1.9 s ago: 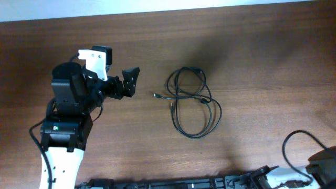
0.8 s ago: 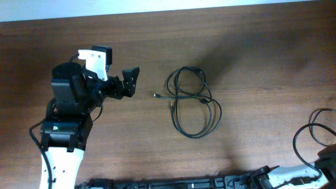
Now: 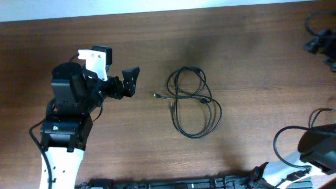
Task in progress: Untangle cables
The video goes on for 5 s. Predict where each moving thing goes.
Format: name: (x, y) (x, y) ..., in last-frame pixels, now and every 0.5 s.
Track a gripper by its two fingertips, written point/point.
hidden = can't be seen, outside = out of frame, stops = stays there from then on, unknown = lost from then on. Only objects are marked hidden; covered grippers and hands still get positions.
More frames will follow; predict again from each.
robot's right gripper: (302, 45)/(321, 58) (247, 47)/(270, 51) (214, 82)/(236, 80) (188, 93)/(207, 81) (185, 98)/(201, 88) (186, 104)/(202, 94) (186, 85)/(203, 75) (170, 92)/(185, 79) (173, 107)/(187, 94) (183, 107)/(198, 95) (185, 113)/(198, 102)

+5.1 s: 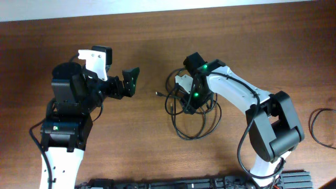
long black cable: (188, 102) (188, 102) (187, 104) (189, 105) (186, 86) (185, 65) (182, 51) (214, 38) (275, 46) (310, 52) (312, 57)
robot's right gripper: (185, 112)/(196, 102) (185, 111)/(194, 104) (188, 108)/(191, 105) (195, 110)/(195, 110) (183, 56)/(183, 56) (192, 2)/(192, 2) outside outside outside outside outside

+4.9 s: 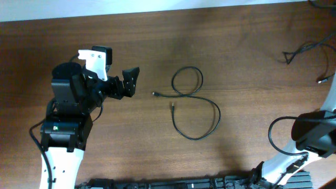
long black cable: (313, 56) (307, 62) (309, 80) stops
black cable with small loop: (190, 102) (190, 102) (190, 102) (190, 102) (190, 102) (190, 102) (190, 102) (190, 102) (184, 98) (202, 54) (232, 36)
robot's right gripper: outside (334, 27)/(334, 27) (319, 46)/outside (284, 50)/(300, 61) (249, 64)/(267, 69) (218, 95)/(235, 96) (204, 107)/(220, 105) (207, 111)/(215, 110) (208, 100)/(208, 100) (215, 47)/(215, 47) (239, 17)/(239, 17)

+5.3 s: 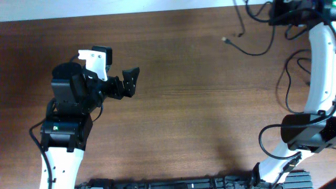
black cable with small loop: (250, 25) (255, 25) (246, 36) (234, 50) stops
robot's left gripper: (111, 64)/(138, 69) (111, 64)/(138, 69) (111, 64)/(138, 69) (111, 64)/(138, 69) (111, 64)/(138, 69) (111, 64)/(138, 69) (111, 64)/(138, 69) (111, 64)/(138, 69) (111, 67)/(138, 71) (105, 92)/(132, 93) (105, 95)/(132, 99)
robot's right gripper: (272, 13)/(272, 13) (278, 11)/(278, 11) (256, 30)/(279, 32) (252, 31)/(277, 34) (231, 29)/(260, 25) (211, 39)/(239, 30) stops

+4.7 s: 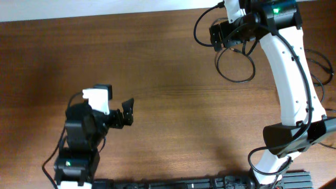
robot's left gripper: (106, 96)/(133, 99) (102, 94)/(130, 98) (94, 99)/(123, 103) (87, 113)/(115, 110) stops
robot's right gripper: (212, 41)/(240, 32) (212, 41)/(240, 32) (212, 41)/(240, 32) (212, 41)/(240, 32) (212, 41)/(240, 32) (212, 41)/(240, 32) (212, 41)/(240, 32) (212, 41)/(240, 32) (211, 26)/(242, 16) (208, 56)/(235, 45) (209, 85)/(233, 75)

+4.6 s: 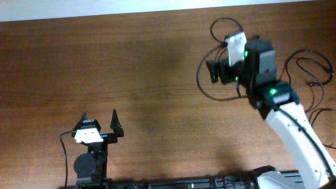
robot's right gripper: (208, 63)/(233, 53) (210, 94)/(233, 85) (213, 108)/(237, 98) (216, 112)/(240, 103) (220, 110)/(246, 100) (226, 107)/(253, 99) (232, 103)/(261, 98) stops

